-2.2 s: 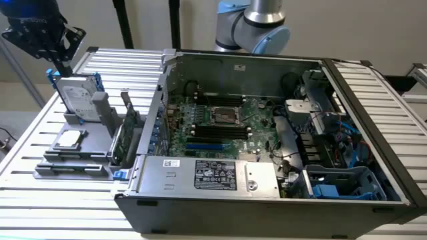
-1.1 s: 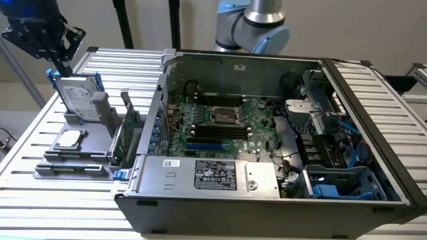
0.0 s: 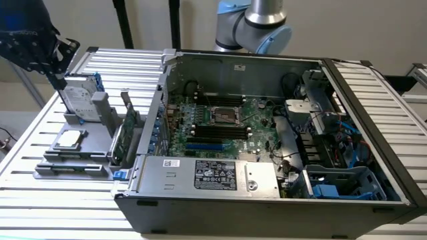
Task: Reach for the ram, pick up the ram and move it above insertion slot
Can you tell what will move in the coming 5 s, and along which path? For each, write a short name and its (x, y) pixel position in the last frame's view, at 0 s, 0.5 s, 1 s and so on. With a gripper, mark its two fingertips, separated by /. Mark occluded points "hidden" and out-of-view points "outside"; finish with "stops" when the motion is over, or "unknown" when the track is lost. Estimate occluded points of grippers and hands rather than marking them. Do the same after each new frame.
gripper: (64, 86)/(63, 86) (59, 95)/(58, 95) (54, 105)/(53, 105) (50, 111)/(50, 111) (50, 112)/(50, 112) (50, 112)/(49, 112) stops

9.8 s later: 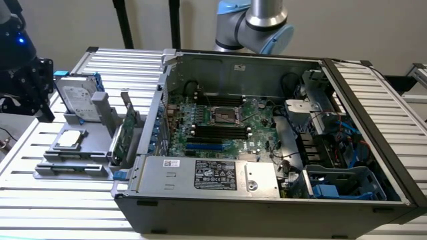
gripper: (49, 121)/(49, 121) (50, 122)/(49, 122) (49, 122)/(48, 122) (50, 118)/(45, 126) (51, 118)/(45, 129) (52, 122)/(46, 133) (54, 126)/(48, 137) (56, 129)/(50, 140) (58, 132)/(52, 144) (60, 136)/(54, 147) (62, 138)/(56, 150)

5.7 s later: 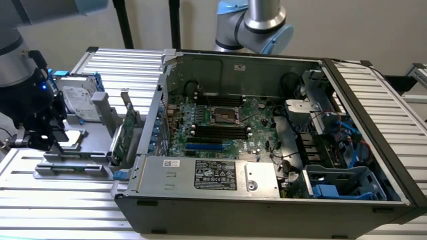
gripper: (64, 143)/(59, 154) (66, 146)/(61, 157) (67, 149)/(62, 160) (68, 152)/(64, 163) (70, 155)/(65, 167) (71, 159)/(66, 170) (72, 161)/(68, 172) (74, 164)/(69, 175) stops

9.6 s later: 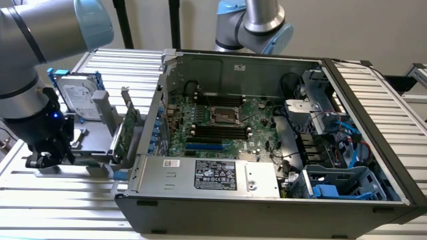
green RAM stick: (66, 161) (64, 156) (62, 151) (63, 144) (64, 137) (67, 129) (74, 122) (83, 115) (92, 107) (101, 100) (108, 95)
gripper: (70, 163)/(70, 164) (67, 158)/(66, 159) (64, 152)/(63, 153) (63, 145)/(62, 147) (66, 138)/(65, 140) (70, 131)/(69, 132) (75, 123)/(74, 124) (83, 114)/(82, 115) (93, 105)/(93, 107) (105, 98)/(105, 99) (120, 95)/(119, 96)

